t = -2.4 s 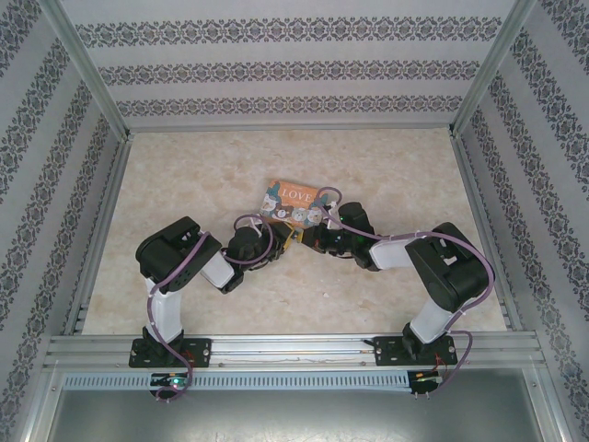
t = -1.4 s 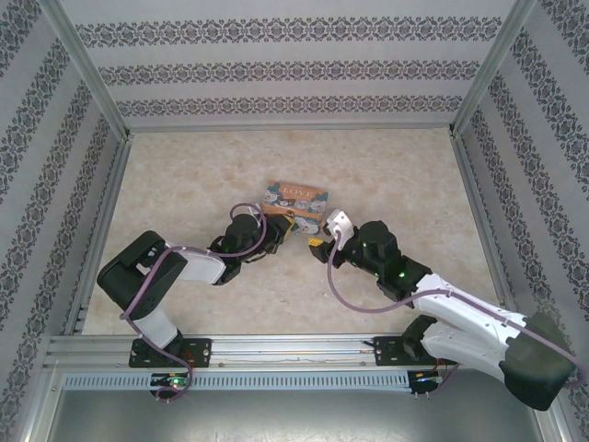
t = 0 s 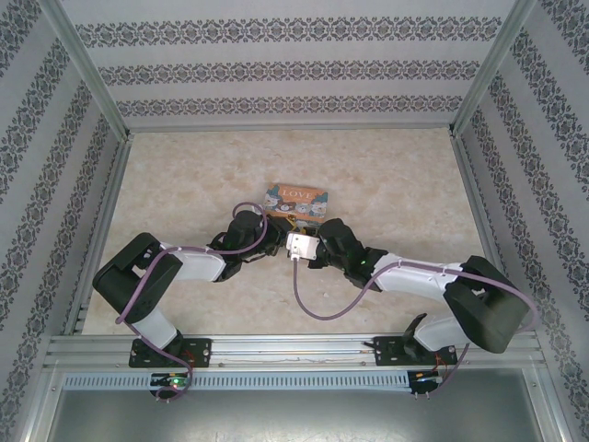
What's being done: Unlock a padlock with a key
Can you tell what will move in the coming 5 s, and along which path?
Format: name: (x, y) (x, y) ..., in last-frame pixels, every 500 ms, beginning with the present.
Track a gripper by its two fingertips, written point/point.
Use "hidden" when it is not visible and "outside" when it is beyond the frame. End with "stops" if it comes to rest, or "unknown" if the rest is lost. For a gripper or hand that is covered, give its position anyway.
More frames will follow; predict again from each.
orange LOVE tin box: (295, 206) (295, 206) (295, 206) (295, 207) (296, 212) (303, 216) (309, 217) stops
small blue padlock: hidden hidden hidden (295, 239) (298, 241) (313, 240) (324, 240) (326, 243) (325, 246) stops
small silver key: hidden hidden hidden hidden (306, 250) (321, 246) (331, 246) (331, 250) (327, 255) (319, 257) (319, 257)
robot's left gripper: (296, 224)/(297, 222) (296, 224)/(297, 223) (295, 223)/(295, 221) (297, 227)/(298, 225) (292, 235)/(297, 227) (273, 214)/(281, 208) (252, 202)/(263, 197) (245, 201)/(257, 197) (244, 203)/(256, 198) (243, 208)/(256, 203) (263, 207)/(274, 202)
robot's right gripper: (298, 244)/(300, 234) (296, 238)/(297, 234) (297, 234)/(297, 234) (298, 239)/(298, 239) (303, 248)/(303, 248) (320, 245)/(320, 245) (335, 243)/(335, 243) (331, 253)/(331, 253) (328, 255)/(330, 256) (329, 248)/(338, 253) (326, 234)/(340, 241)

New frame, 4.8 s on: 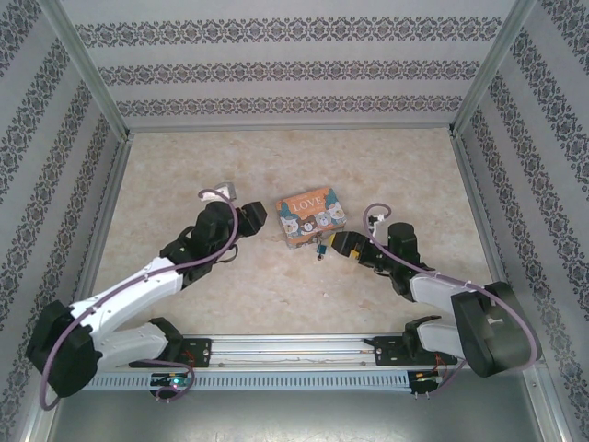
robot's left gripper: (249, 207)/(262, 202) (292, 201)/(300, 197) (301, 204)/(309, 201) (296, 209)/(303, 205) (295, 210)/(302, 206) (295, 210)/(301, 207) (294, 211)/(301, 208) stops
robot's right gripper: (329, 239)/(344, 246) (323, 228)/(338, 235) (322, 224)/(336, 232) (318, 214)/(333, 221) (326, 226)/(337, 229) (320, 238)/(330, 240) (315, 236)/(324, 237) (312, 236)/(318, 237) stops

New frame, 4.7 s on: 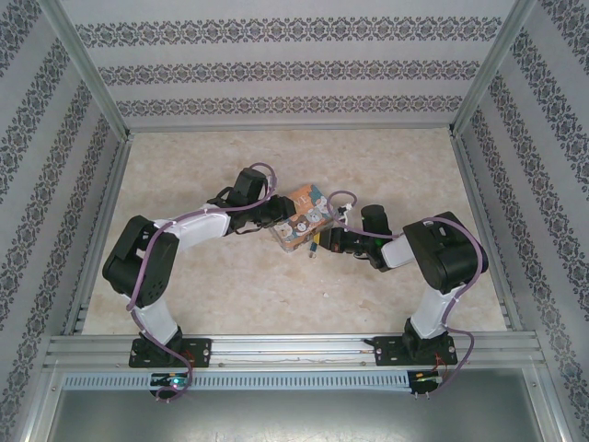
small blue padlock: (314, 245) (312, 243) (310, 239) (310, 235) (319, 230) (330, 226) (342, 229) (346, 263) (349, 285) (349, 290) (350, 291)
small silver key: (312, 254) (310, 253) (306, 248) (305, 243) (313, 239) (325, 234) (340, 240) (347, 275) (352, 297) (353, 301) (353, 302)
robot's left gripper: (292, 212)/(298, 208) (290, 214)/(297, 210) (289, 214)/(296, 211) (290, 214)/(296, 211) (289, 214)/(296, 210) (279, 200)/(286, 196) (240, 196)/(250, 192) (198, 204)/(217, 196) (185, 214)/(205, 205) stops
robot's right gripper: (313, 239)/(313, 239) (314, 237)/(314, 237) (312, 234)/(312, 234) (314, 229)/(314, 229) (321, 224)/(321, 224) (335, 220)/(335, 220) (345, 223)/(345, 223) (347, 266)/(347, 266) (348, 281)/(348, 281) stops

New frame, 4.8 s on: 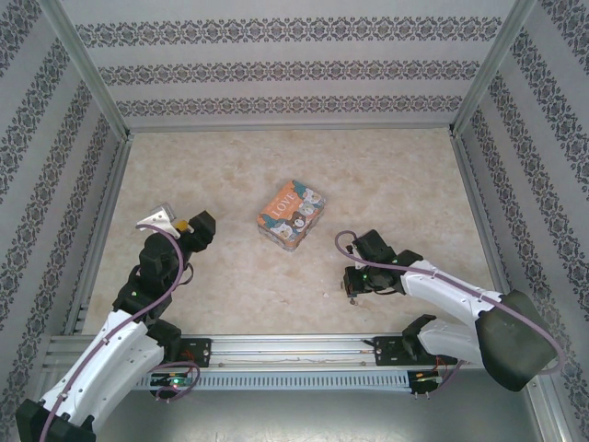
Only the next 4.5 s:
robot's left gripper: (186, 219)/(205, 209) (184, 217)/(205, 208) (173, 210)/(200, 204) (160, 201)/(194, 196) (158, 202)/(196, 200) (160, 211)/(194, 206) (160, 210)/(193, 205) (172, 205)/(203, 201) (177, 202)/(208, 201) (176, 203)/(207, 202)
robot's right gripper: (347, 285)/(347, 285) (345, 282)/(351, 282) (346, 260)/(362, 258) (368, 222)/(395, 220) (381, 217)/(414, 217) (382, 212)/(414, 212) (384, 205)/(416, 207) (382, 199)/(413, 199) stops

